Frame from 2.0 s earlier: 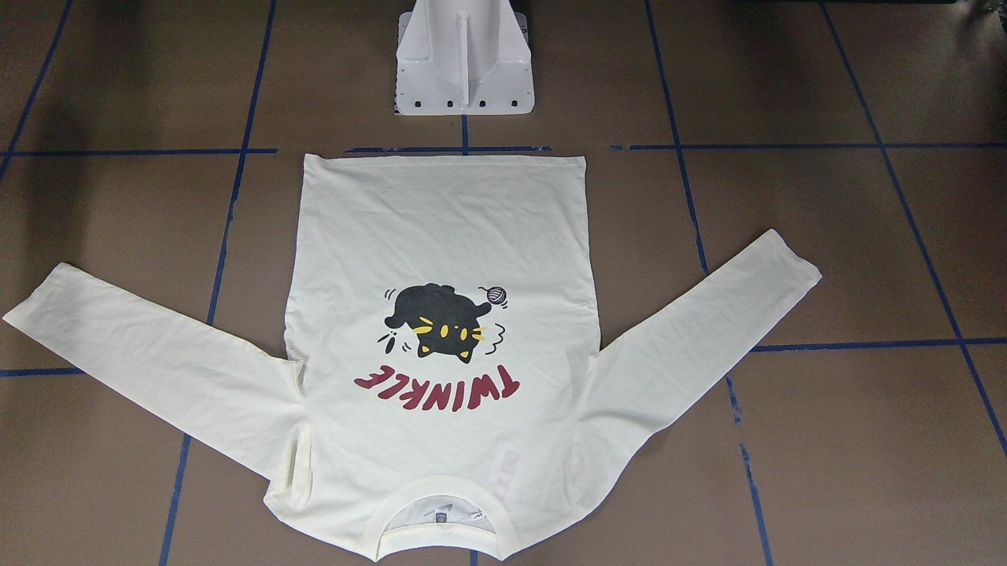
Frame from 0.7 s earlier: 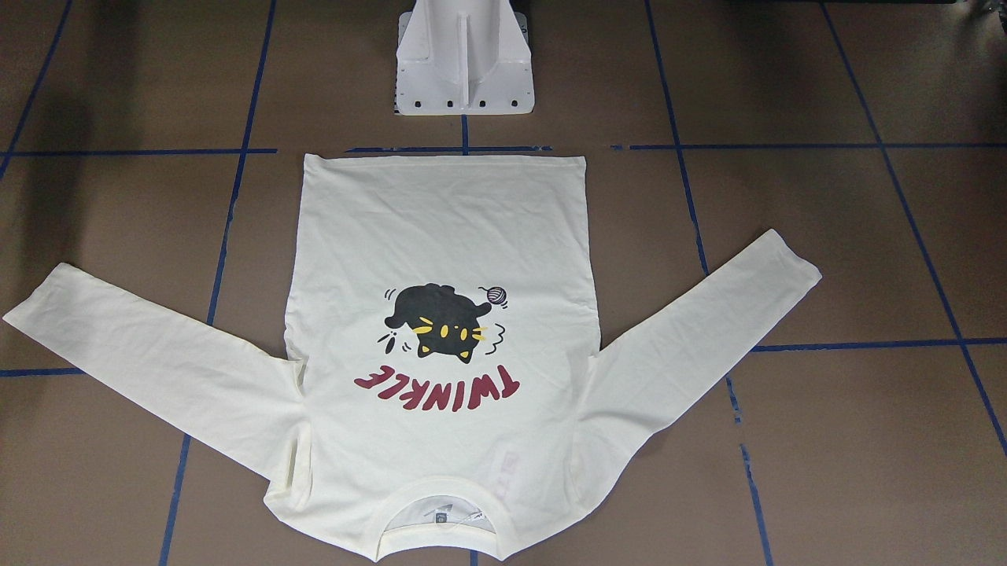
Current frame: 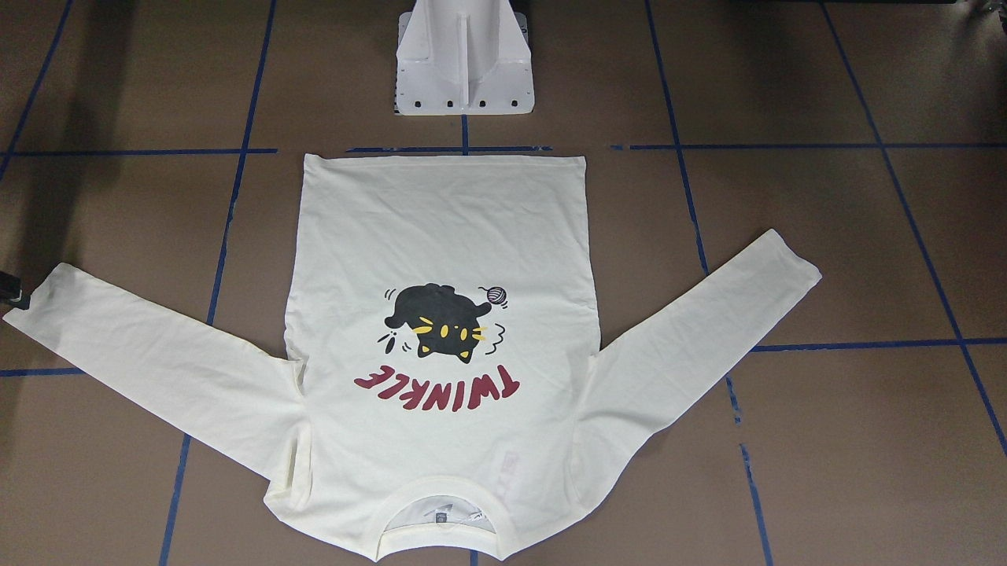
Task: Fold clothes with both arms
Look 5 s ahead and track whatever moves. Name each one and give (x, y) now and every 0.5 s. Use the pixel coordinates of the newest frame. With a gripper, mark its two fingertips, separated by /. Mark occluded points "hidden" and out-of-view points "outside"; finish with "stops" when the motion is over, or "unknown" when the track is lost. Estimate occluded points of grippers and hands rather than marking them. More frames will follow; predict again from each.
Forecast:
white long-sleeved shirt: (439, 352) (439, 352) (439, 352) (444, 354) (453, 355) (462, 355) (472, 355) stops
robot's left gripper: outside outside outside outside outside outside outside (936, 256)/(879, 239) (858, 285)/(808, 278) (834, 288)/(797, 284) (831, 283)/(800, 281)
robot's right gripper: (23, 307)/outside (32, 322)/outside (24, 319)/(22, 320) (89, 334)/(88, 334) (355, 360)/(354, 359) (572, 331)/(570, 331) (625, 291)/(616, 292) (641, 278)/(576, 279) (454, 332)/(393, 324) (399, 338)/(341, 335) (396, 333)/(338, 331)

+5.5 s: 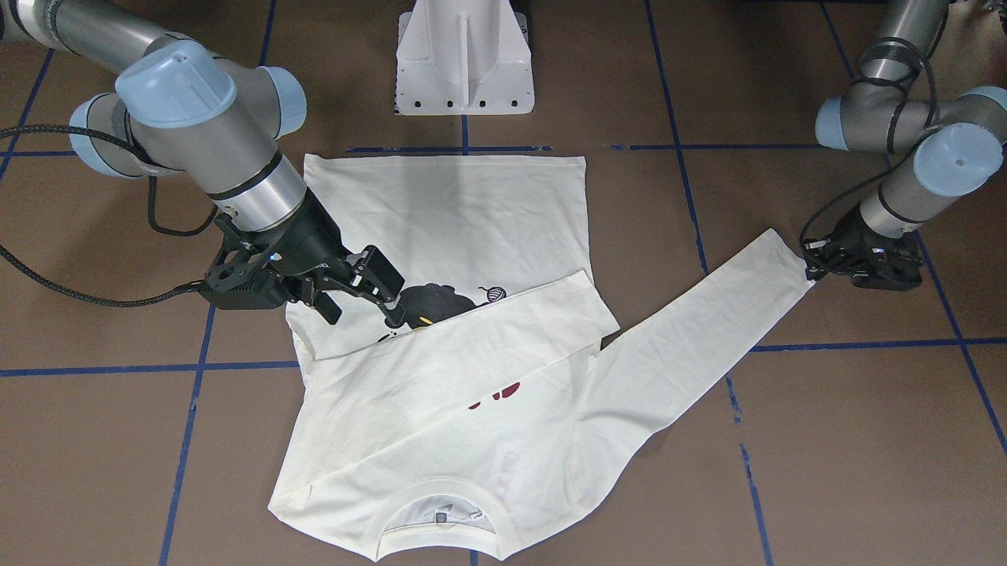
white long-sleeved shirt: (477, 355) (472, 355) (463, 357) (451, 359) stops
robot's left gripper: (819, 280)/(805, 279) (790, 261)/(789, 261) (660, 231)/(659, 231) (430, 281)/(429, 281) (332, 288)/(331, 288) (311, 316)/(306, 316) (333, 306)/(294, 303) (476, 307)/(434, 299) (540, 298)/(499, 288) (549, 300)/(509, 291) (550, 300)/(510, 291)
robot's right gripper: (399, 322)/(340, 323) (372, 306)/(314, 309) (248, 299)/(193, 302) (121, 281)/(69, 286) (92, 261)/(42, 267) (91, 256)/(41, 263) (155, 249)/(108, 251) (306, 209)/(261, 205) (347, 180)/(310, 173) (337, 165)/(304, 155) (328, 169)/(298, 158)

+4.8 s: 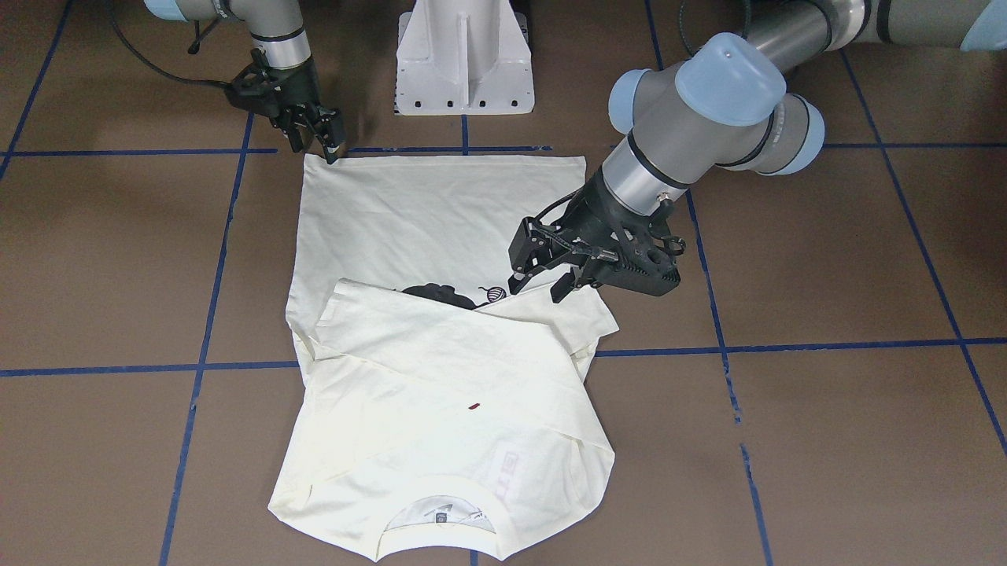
robot's left gripper: (550, 300)/(511, 291) (550, 300)/(510, 291) (551, 294)/(512, 286) (571, 242)/(539, 241) (571, 180)/(540, 184) (580, 165)/(551, 170) (589, 164)/(562, 170) (592, 162)/(566, 168) (590, 161)/(566, 166) (587, 162)/(569, 166) (572, 158)/(572, 158)
robot's right gripper: (330, 167)/(299, 156) (323, 170)/(302, 162) (315, 164)/(314, 164) stops

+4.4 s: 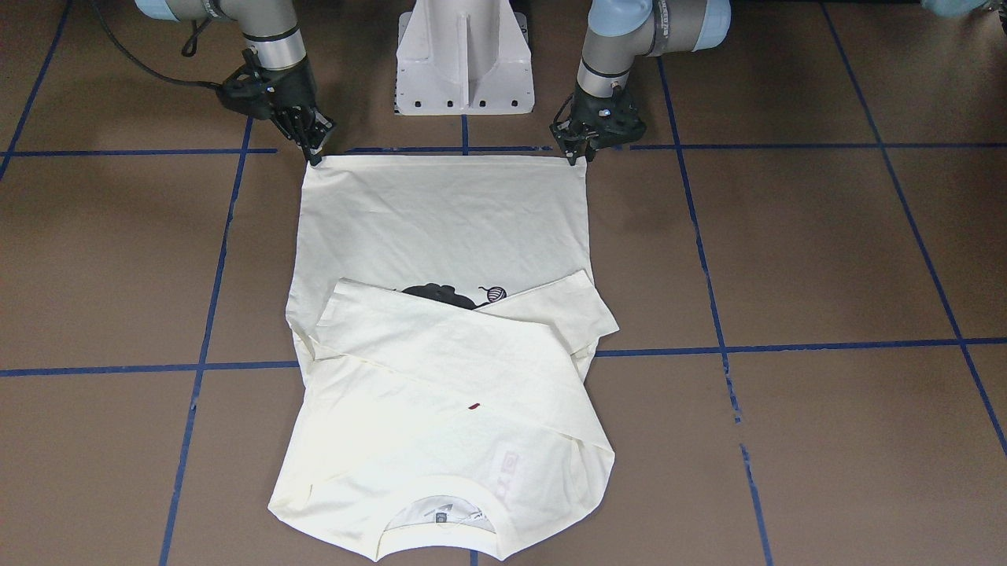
white long-sleeved shirt: (444, 360) (448, 345) (452, 331) (456, 316) (458, 333) (461, 353) (463, 372) (465, 381) (468, 390) stops
robot's left gripper: (588, 163)/(569, 167) (573, 161)/(573, 161) (582, 131)/(581, 131) (553, 100)/(552, 100) (574, 167)/(573, 168) (587, 265)/(587, 265) (617, 369)/(616, 369) (635, 400)/(634, 400) (660, 417)/(659, 417) stops
robot's right gripper: (315, 167)/(314, 167) (313, 168)/(313, 167) (307, 152)/(306, 152) (310, 123)/(309, 122) (308, 172)/(307, 172) (293, 292)/(291, 292) (289, 382)/(288, 381) (288, 428)/(287, 427) (287, 443)/(286, 442) (290, 446)/(288, 445) (298, 453)/(297, 453)

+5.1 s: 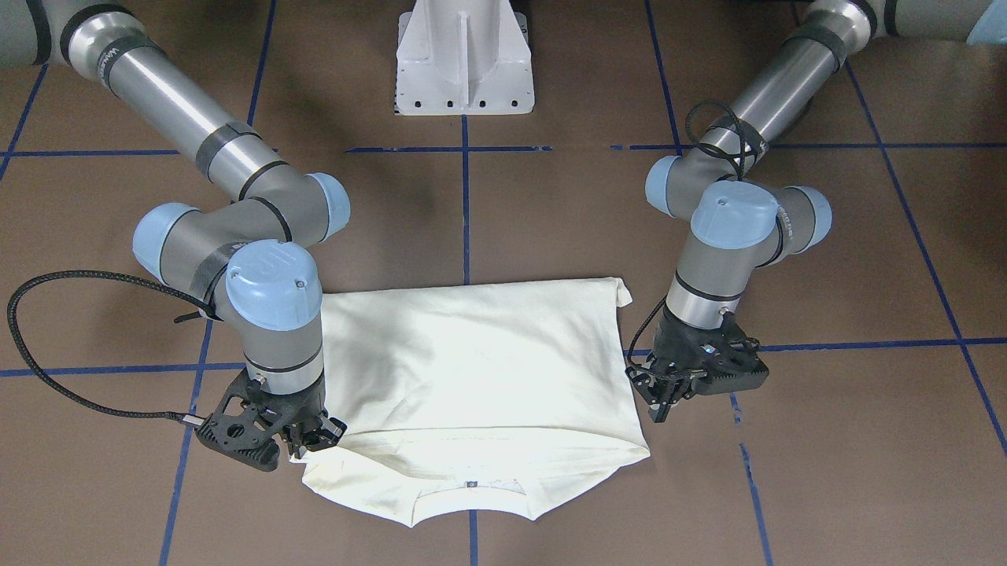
white long-sleeved shirt: (469, 395) (469, 395) (469, 395) (469, 395) (469, 395) (469, 395) (468, 394) (466, 389) (457, 368) (419, 315) (404, 280)
robot's left gripper: (657, 423)/(654, 423) (655, 420)/(647, 421) (653, 420)/(645, 421) (652, 420)/(644, 421) (654, 420)/(645, 421) (654, 419)/(641, 420) (652, 419)/(639, 420) (649, 417)/(636, 419) (639, 412)/(627, 413) (626, 403)/(613, 404) (576, 346)/(560, 345)
robot's right gripper: (299, 455)/(297, 455) (299, 472)/(298, 472) (299, 481)/(268, 472) (320, 423)/(263, 407) (337, 350)/(288, 334) (324, 340)/(288, 327) (311, 324)/(309, 323) (309, 296)/(309, 296) (319, 242)/(319, 242) (331, 152)/(331, 152) (340, 90)/(339, 90)

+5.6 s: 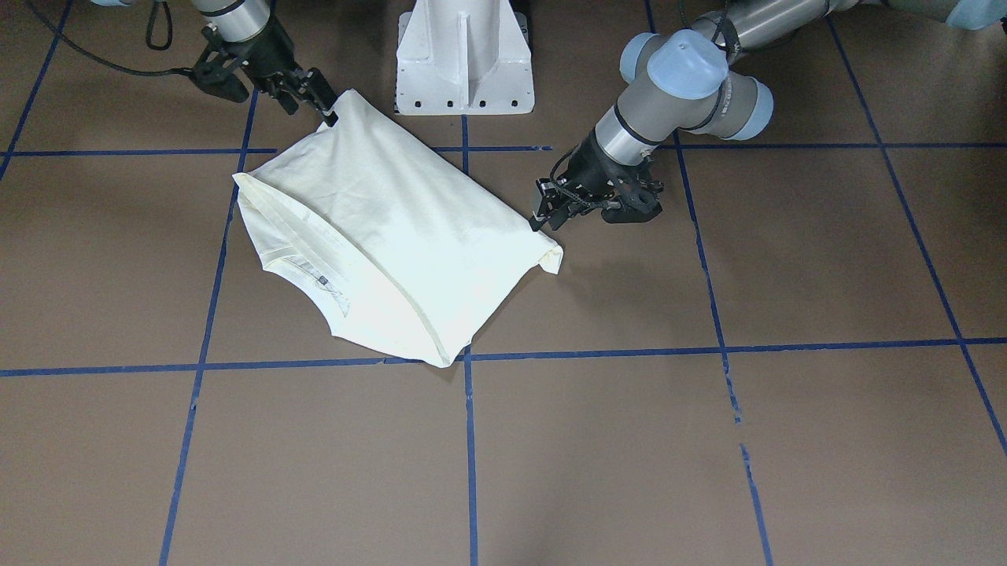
white long-sleeved shirt: (385, 236) (385, 236) (387, 237) (396, 245) (439, 288) (465, 317) (473, 332) (481, 347) stops
robot's left gripper: (550, 232)/(532, 233) (543, 230)/(523, 232) (549, 243)/(532, 245) (553, 261)/(551, 262) (579, 349)/(577, 349) (591, 470)/(587, 472) (619, 398)/(599, 400) (623, 383)/(603, 384) stops
robot's right gripper: (334, 125)/(300, 115) (323, 147)/(284, 137) (321, 150)/(281, 141) (324, 150)/(284, 141) (339, 159)/(299, 151) (365, 174)/(325, 168) (417, 205)/(370, 198) (436, 222)/(385, 219) (400, 233)/(347, 233) (397, 222)/(346, 219) (422, 222)/(386, 210)

